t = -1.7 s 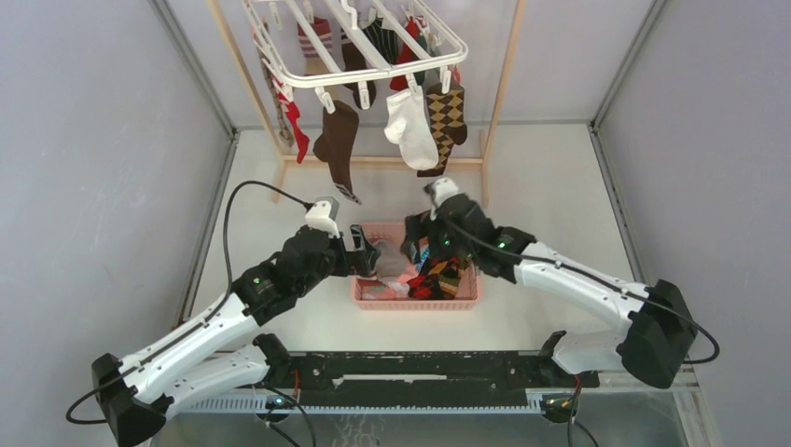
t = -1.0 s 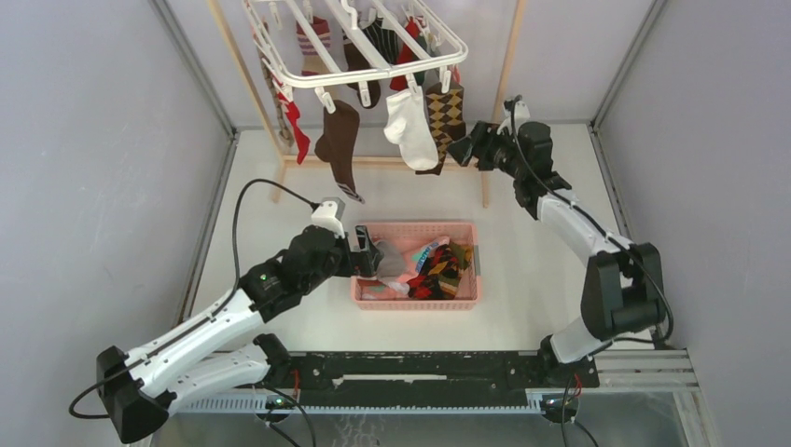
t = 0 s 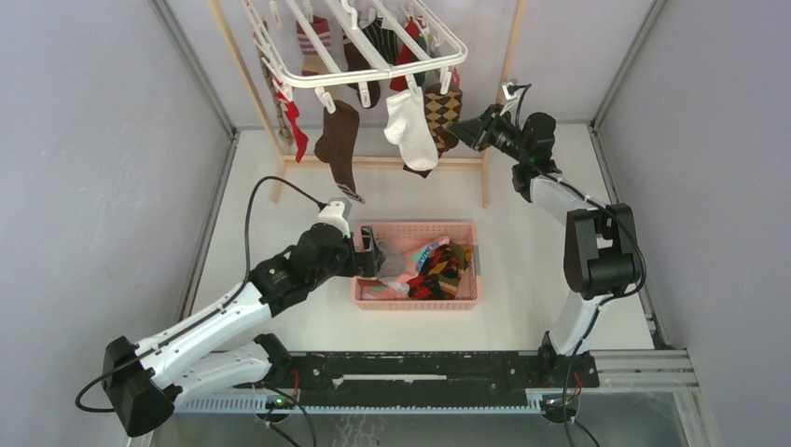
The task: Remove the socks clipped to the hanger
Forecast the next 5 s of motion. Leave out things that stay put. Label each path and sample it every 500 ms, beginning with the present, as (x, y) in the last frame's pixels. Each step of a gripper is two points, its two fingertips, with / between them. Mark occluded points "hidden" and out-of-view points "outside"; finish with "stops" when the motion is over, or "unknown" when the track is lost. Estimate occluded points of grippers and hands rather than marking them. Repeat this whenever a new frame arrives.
brown argyle sock: (441, 125) (438, 139) (408, 167) (386, 172) (373, 176) (370, 169) stops
red patterned Christmas sock: (452, 102) (456, 100) (450, 114) (424, 126) (424, 133) (427, 133) (431, 135) (419, 133) (423, 130) (427, 128) (429, 132)
grey sock with dark stripes: hidden hidden hidden (432, 78) (436, 103) (433, 104) (434, 103) (433, 103) (434, 100) (435, 96) (433, 93)
robot's left gripper: (351, 253)/(383, 255) (350, 251)/(382, 253) (346, 255)/(377, 257) (355, 245)/(386, 247) (366, 228)/(396, 231) (366, 208)/(397, 212) (363, 205)/(382, 207) (373, 206)/(373, 206) (370, 214)/(370, 214) (369, 209)/(369, 209) (362, 203)/(362, 203)
robot's right gripper: (449, 125)/(450, 125) (446, 138)/(446, 138) (410, 167)/(411, 166) (381, 176)/(381, 176) (368, 180)/(369, 180) (364, 178)/(364, 177) (365, 179)/(365, 178) (366, 179)/(367, 179) (365, 181)/(374, 173) (377, 179)/(394, 167) (402, 158)/(417, 148)

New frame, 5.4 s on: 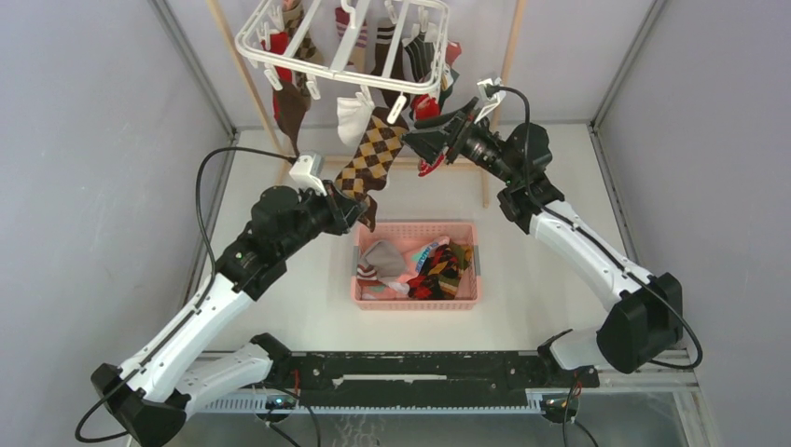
brown argyle sock: (372, 162) (373, 164) (374, 165) (375, 165) (375, 165) (374, 165) (374, 165) (365, 198) (358, 219) (359, 225) (377, 220)
robot's left gripper: (365, 204)/(365, 204) (369, 209)/(369, 209) (372, 211)/(372, 211) (371, 211)/(371, 211) (372, 211)/(372, 211) (371, 211)/(371, 211) (371, 212)/(371, 212) (366, 219)/(366, 219) (365, 220)/(365, 220) (366, 220)/(367, 220) (380, 215)/(380, 215)
robot's right gripper: (402, 133)/(416, 122) (404, 115)/(415, 110) (401, 101)/(408, 96) (392, 100)/(398, 96) (391, 101)/(396, 98) (393, 99)/(395, 97) (395, 98)/(396, 96) (395, 98)/(397, 97) (395, 98)/(398, 96) (393, 111)/(401, 109) (413, 154)/(424, 154)

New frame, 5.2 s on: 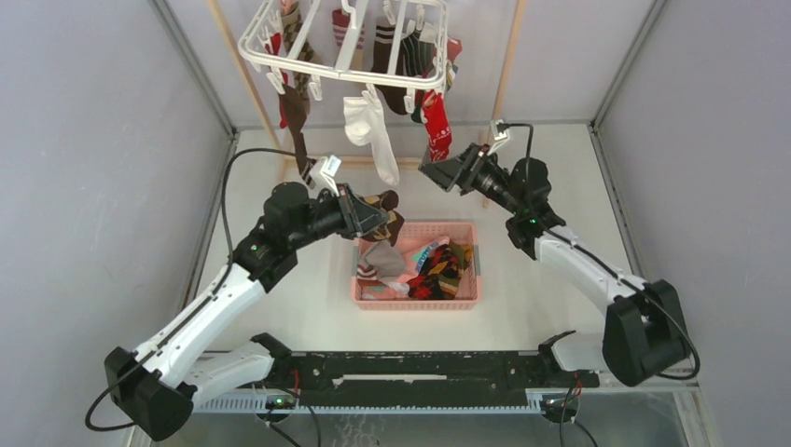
brown argyle sock: (382, 219) (397, 232) (409, 248) (413, 257) stops
red patterned Christmas sock: (436, 126) (441, 126) (449, 120) (453, 109) (457, 97) (455, 98) stops
grey sock with dark stripes: (431, 109) (434, 118) (437, 115) (440, 106) (440, 94) stops
white clip hanger: (346, 32) (350, 31) (355, 30) (360, 33) stops
robot's left gripper: (388, 216)/(388, 216) (411, 224)/(414, 224) (409, 242)/(418, 243) (397, 251)/(414, 252) (377, 241)/(405, 244) (362, 241)/(392, 243) (352, 245)/(383, 246) (341, 251)/(372, 250) stops
robot's right gripper: (421, 165)/(433, 164) (437, 193)/(452, 189) (438, 217)/(454, 213) (438, 219)/(453, 215) (434, 221)/(449, 217) (416, 243)/(433, 239) (400, 266)/(419, 261) (402, 257)/(422, 250) (447, 186)/(468, 184) (464, 144)/(482, 146) (457, 120)/(473, 120)

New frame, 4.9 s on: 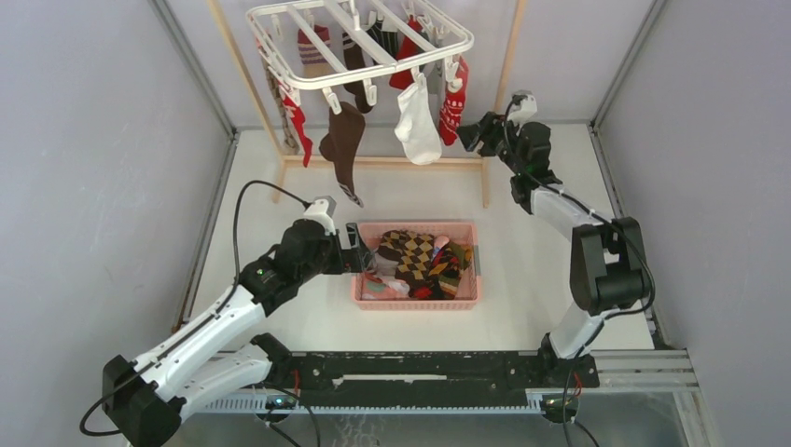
red patterned Christmas sock: (454, 102) (455, 100) (456, 106) (445, 117) (432, 129) (408, 146) (383, 156) (375, 162) stops
grey sock with dark stripes: (435, 95) (436, 95) (436, 95) (437, 99) (439, 102) (436, 112) (427, 116) (428, 117) (430, 118) (426, 121) (422, 125)
white clip hanger: (358, 37) (358, 37) (358, 37) (358, 34) (357, 30) (351, 30) (348, 35) (346, 38) stops
robot's left gripper: (340, 254)/(371, 253) (341, 255)/(372, 254) (340, 254)/(371, 253) (338, 254)/(369, 253) (336, 254)/(366, 253) (334, 253)/(365, 252) (332, 252)/(362, 251) (346, 236)/(372, 239) (353, 228)/(378, 231) (353, 211)/(379, 214) (365, 206)/(372, 207)
robot's right gripper: (459, 127)/(476, 128) (453, 112)/(462, 113) (455, 121)/(455, 121) (444, 134)/(445, 134) (418, 149)/(419, 149) (381, 166)/(381, 166) (349, 169)/(350, 169) (354, 180)/(355, 180) (362, 182)/(362, 182) (361, 189)/(361, 189) (358, 195)/(358, 195)

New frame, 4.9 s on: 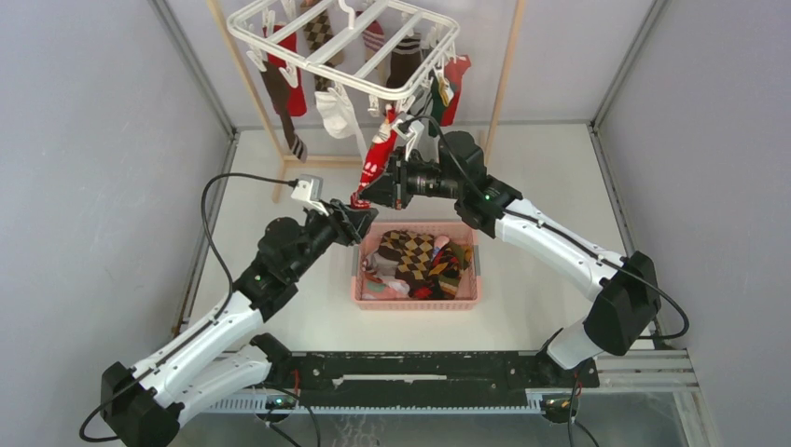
red patterned Christmas sock: (377, 162) (376, 163) (370, 160) (356, 160) (347, 162) (350, 163) (355, 161) (367, 155) (406, 135) (406, 142) (393, 148)
grey sock with dark stripes: (421, 125) (424, 126) (428, 134) (416, 142) (406, 143) (411, 135) (417, 132) (420, 138) (423, 155) (417, 172) (411, 177)
robot's left gripper: (362, 206)/(375, 209) (369, 205)/(370, 205) (361, 196)/(362, 196) (335, 199)/(336, 198) (326, 204)/(328, 203) (331, 206)/(335, 205) (336, 205)/(340, 204) (332, 206)/(350, 202) (343, 210)/(362, 206) (369, 223)/(390, 224) (384, 218)/(409, 224)
robot's right gripper: (358, 195)/(358, 195) (358, 200)/(362, 196) (391, 196)/(402, 188) (419, 178)/(431, 172) (414, 161)/(429, 156) (403, 154)/(423, 149) (408, 148)/(424, 145) (420, 151)/(420, 151) (420, 169)/(420, 169) (416, 185)/(416, 185) (407, 200)/(407, 200)

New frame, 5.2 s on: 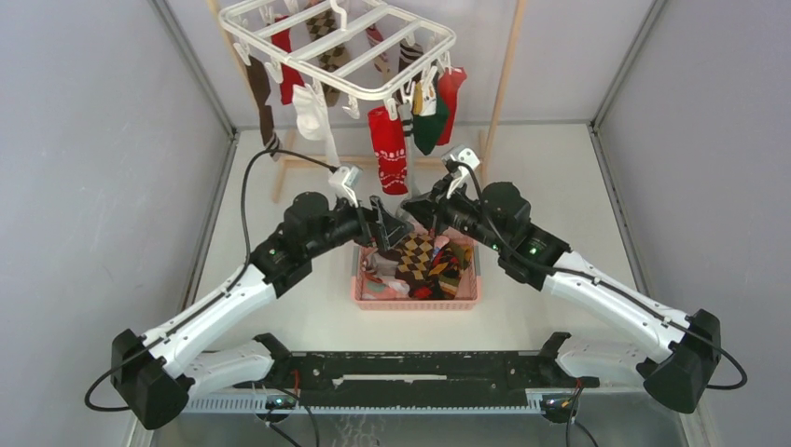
red patterned Christmas sock: (389, 148) (385, 147) (386, 144) (402, 129) (401, 128) (411, 127) (410, 126) (409, 125) stops
grey sock with dark stripes: (409, 177) (404, 173) (401, 169) (405, 162) (410, 157) (413, 158) (418, 156) (422, 154) stops
robot's left gripper: (388, 219)/(412, 226) (407, 218)/(409, 219) (399, 211)/(400, 212) (398, 208)/(399, 209) (404, 198)/(406, 198) (408, 193)/(410, 193) (411, 193)/(412, 193) (420, 195)/(423, 195) (428, 195)/(431, 196) stops
robot's right gripper: (403, 204)/(403, 204) (395, 210)/(395, 210) (399, 204)/(407, 199) (424, 124)/(442, 119) (423, 103)/(441, 100) (431, 89)/(449, 88) (430, 76)/(449, 75) (422, 77)/(442, 76) (417, 75)/(437, 74) (414, 77)/(434, 76) (416, 71)/(427, 70)

